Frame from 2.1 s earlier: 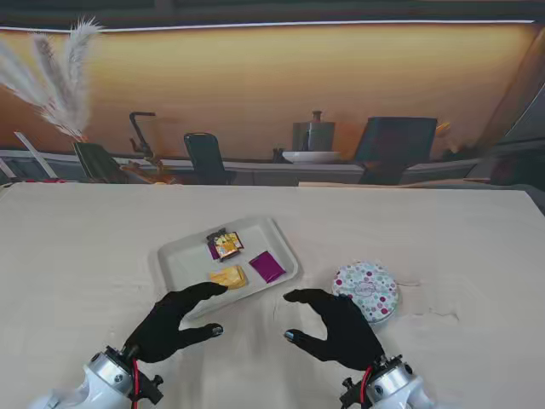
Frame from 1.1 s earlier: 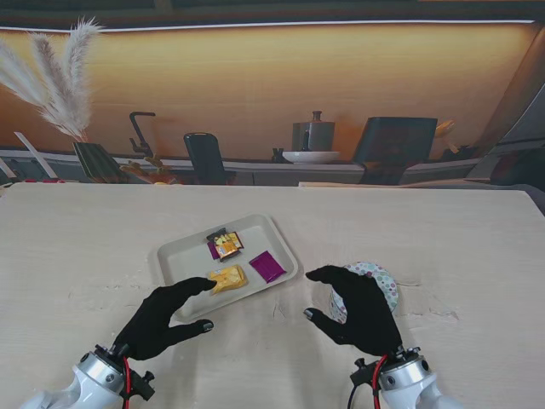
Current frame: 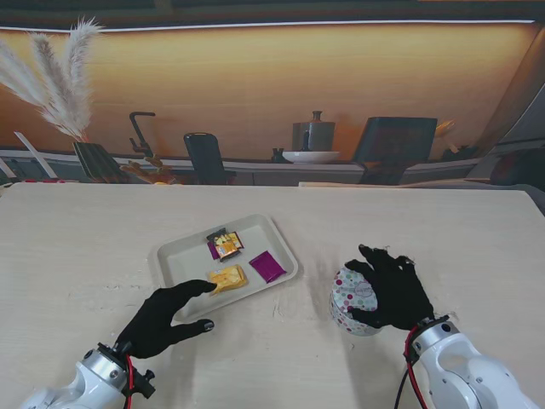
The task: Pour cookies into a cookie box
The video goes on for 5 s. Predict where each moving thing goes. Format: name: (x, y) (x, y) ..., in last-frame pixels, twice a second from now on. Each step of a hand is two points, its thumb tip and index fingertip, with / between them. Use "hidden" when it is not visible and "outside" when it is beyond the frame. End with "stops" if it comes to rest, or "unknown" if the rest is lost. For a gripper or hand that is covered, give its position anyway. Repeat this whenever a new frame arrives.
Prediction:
round polka-dot tin lid: (365, 292) (365, 292) (365, 292) (365, 292) (365, 292) (365, 291) (365, 289) (369, 282) (379, 279) (406, 278) (420, 289)
right black-gloved robot hand: (348, 310)/(345, 264) (345, 316)/(340, 269) (342, 320)/(336, 273) (343, 320)/(337, 273) (343, 320)/(339, 271) (345, 319)/(342, 270) (344, 314)/(344, 265) (348, 307)/(350, 261) (356, 302)/(361, 257) (382, 301)/(391, 253) (394, 308)/(406, 266)

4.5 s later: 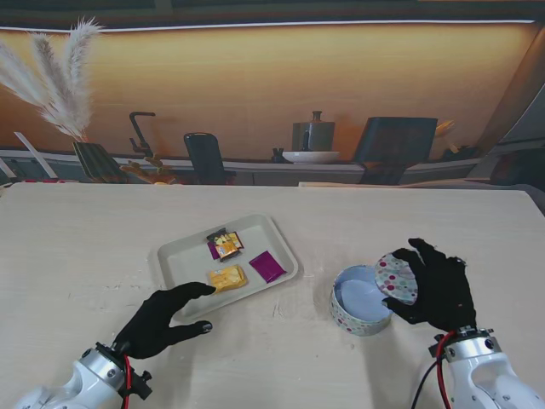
round polka-dot tin lid: (408, 278) (420, 289) (432, 300) (435, 305) (435, 305) (436, 304) (440, 306) stops
left black-gloved robot hand: (211, 326)/(215, 289) (213, 327)/(217, 290) (214, 327)/(218, 290) (215, 327)/(219, 291) (215, 327)/(220, 291) (214, 326)/(219, 291) (213, 324)/(218, 290) (211, 322)/(217, 288) (205, 312)/(208, 278) (198, 299)/(199, 266) (191, 287)/(189, 254)
right black-gloved robot hand: (383, 301)/(393, 253) (394, 308)/(407, 267) (405, 315)/(421, 281) (407, 318)/(423, 290) (408, 320)/(424, 295) (411, 318)/(424, 295) (416, 314)/(425, 299) (410, 309)/(418, 296) (385, 310)/(393, 293) (356, 312)/(363, 292) (327, 313)/(333, 290)

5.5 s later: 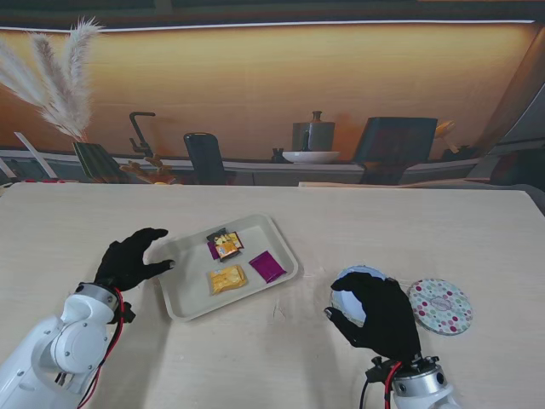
left black-gloved robot hand: (174, 263)/(168, 232) (174, 252)/(166, 223) (175, 256)/(166, 232) (177, 255)/(169, 237) (174, 255)/(169, 236) (170, 253)/(170, 236) (170, 250)/(173, 236) (172, 249)/(173, 235) stops

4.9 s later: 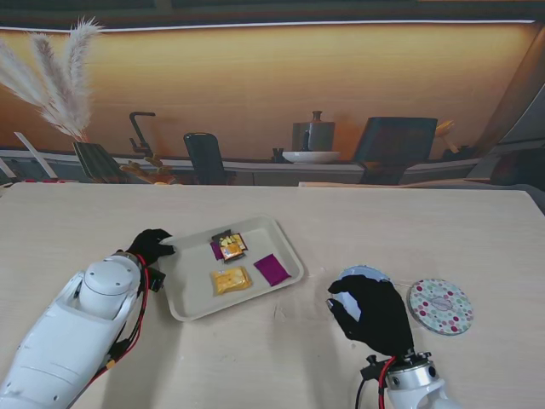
beige rectangular tray: (229, 267) (231, 272) (237, 273) (236, 273) (234, 272) (233, 267) (232, 261) (233, 256) (242, 247) (259, 244) (280, 248)
black and orange cookie packet: (228, 246) (230, 251) (235, 253) (238, 256) (238, 255) (242, 252) (248, 250) (254, 247) (263, 239) (281, 237) (302, 245)
yellow cookie packet: (231, 280) (234, 285) (238, 285) (238, 285) (238, 285) (238, 282) (241, 281) (244, 279) (253, 272) (268, 270) (287, 276)
purple cookie packet: (272, 270) (274, 272) (279, 273) (278, 273) (277, 272) (277, 269) (277, 267) (279, 263) (289, 255) (307, 254) (326, 262)
purple and yellow cookie packet: (229, 246) (230, 250) (233, 251) (233, 250) (232, 246) (234, 241) (239, 237) (245, 232) (253, 224) (271, 222) (294, 228)
left black-gloved robot hand: (175, 250)/(171, 235) (174, 257)/(172, 242) (180, 257)/(175, 243) (179, 255)/(175, 240) (176, 252)/(172, 236) (176, 243)/(169, 227) (176, 235)/(168, 220) (176, 227)/(167, 212) (182, 219)/(171, 204) (198, 211)/(188, 195) (222, 210)/(213, 193)
right black-gloved robot hand: (328, 301)/(329, 290) (328, 301)/(328, 290) (325, 302)/(327, 291) (323, 301)/(324, 290) (323, 301)/(324, 290) (326, 301)/(327, 290) (329, 300)/(331, 289) (333, 300)/(334, 289) (338, 299)/(339, 289) (352, 301)/(354, 289) (361, 305)/(363, 291)

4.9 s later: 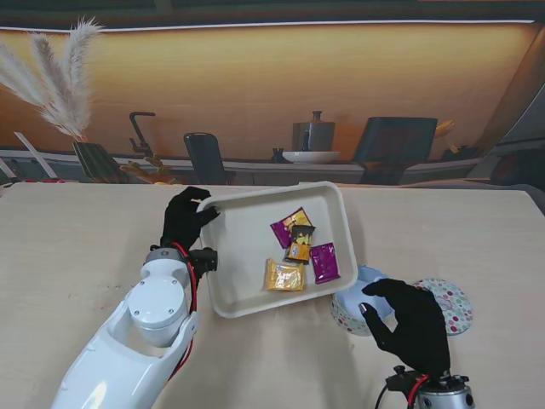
beige rectangular tray: (278, 249) (295, 246) (302, 240) (305, 239) (307, 230) (309, 235) (308, 232) (310, 234) (313, 233) (314, 236) (315, 239)
black and orange cookie packet: (300, 245) (318, 245) (351, 268) (370, 303) stops
yellow cookie packet: (284, 276) (300, 273) (314, 268) (318, 267) (324, 257) (324, 262) (320, 261) (325, 263) (329, 262) (334, 267) (340, 272)
purple cookie packet: (324, 262) (338, 262) (342, 259) (344, 259) (349, 249) (350, 254) (347, 255) (363, 286) (349, 301) stops
purple and yellow cookie packet: (291, 228) (311, 230) (327, 229) (334, 230) (339, 220) (341, 225) (341, 225) (345, 248) (346, 250) (346, 255) (346, 259)
left black-gloved robot hand: (219, 210)/(210, 194) (238, 204)/(232, 187) (247, 195)/(241, 178) (252, 192)/(246, 174) (253, 185)/(247, 169) (256, 190)/(251, 173) (255, 183)/(252, 167) (261, 187)/(258, 170) (263, 186)/(260, 168) (266, 188)/(264, 170) (268, 189)/(267, 171)

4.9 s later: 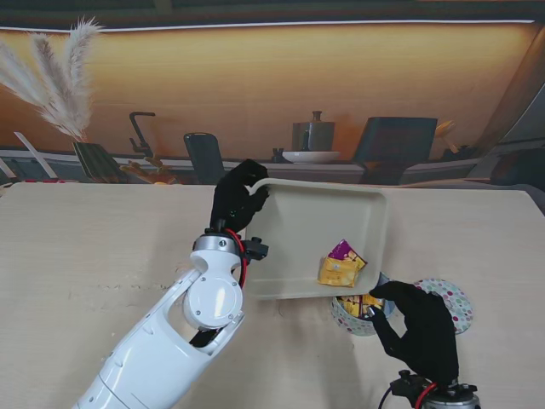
beige rectangular tray: (315, 239) (317, 238) (318, 238) (320, 239) (322, 239) (323, 238) (325, 237) (327, 234) (328, 233) (315, 226) (280, 220)
yellow cookie packet: (338, 272) (345, 271) (353, 271) (355, 274) (355, 273) (355, 275) (356, 276) (363, 290) (366, 302) stops
purple and yellow cookie packet: (346, 259) (347, 261) (349, 263) (347, 267) (346, 266) (345, 266) (345, 267) (348, 266) (355, 289) (358, 301) (358, 302)
left black-gloved robot hand: (267, 189)/(267, 171) (269, 189)/(268, 171) (271, 188)/(270, 171) (274, 189)/(275, 172) (276, 188)/(277, 171) (279, 187)/(281, 170) (282, 186)/(284, 168) (284, 183)/(286, 166) (286, 183)/(289, 166) (266, 175)/(267, 158) (225, 169)/(222, 153)

